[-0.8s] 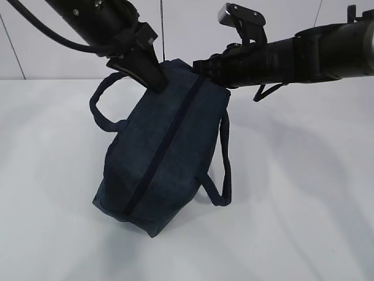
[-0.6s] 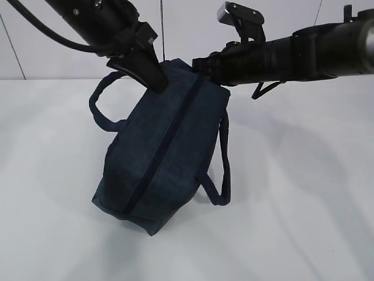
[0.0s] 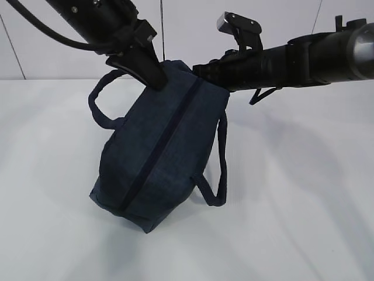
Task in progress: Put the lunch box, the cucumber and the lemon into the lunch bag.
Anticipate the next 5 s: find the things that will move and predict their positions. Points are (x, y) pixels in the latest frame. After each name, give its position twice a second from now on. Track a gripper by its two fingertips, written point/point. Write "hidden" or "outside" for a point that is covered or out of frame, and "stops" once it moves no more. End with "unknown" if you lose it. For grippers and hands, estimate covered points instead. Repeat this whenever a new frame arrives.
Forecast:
dark blue lunch bag: (162, 146) (160, 146) (157, 147) (156, 147) (168, 137) (166, 131) (156, 132) (152, 135) stops
robot's left gripper: (163, 85)/(163, 85) (162, 85)/(162, 85) (159, 87)/(159, 87) (158, 88)/(158, 88) (170, 76)/(170, 76) (155, 72)/(155, 72) (134, 84)/(140, 82) (104, 61)/(121, 57) (79, 1)/outside outside outside
robot's right gripper: (199, 81)/(199, 81) (196, 77)/(196, 77) (190, 72)/(193, 73) (199, 41)/(211, 43) outside outside outside outside outside stops

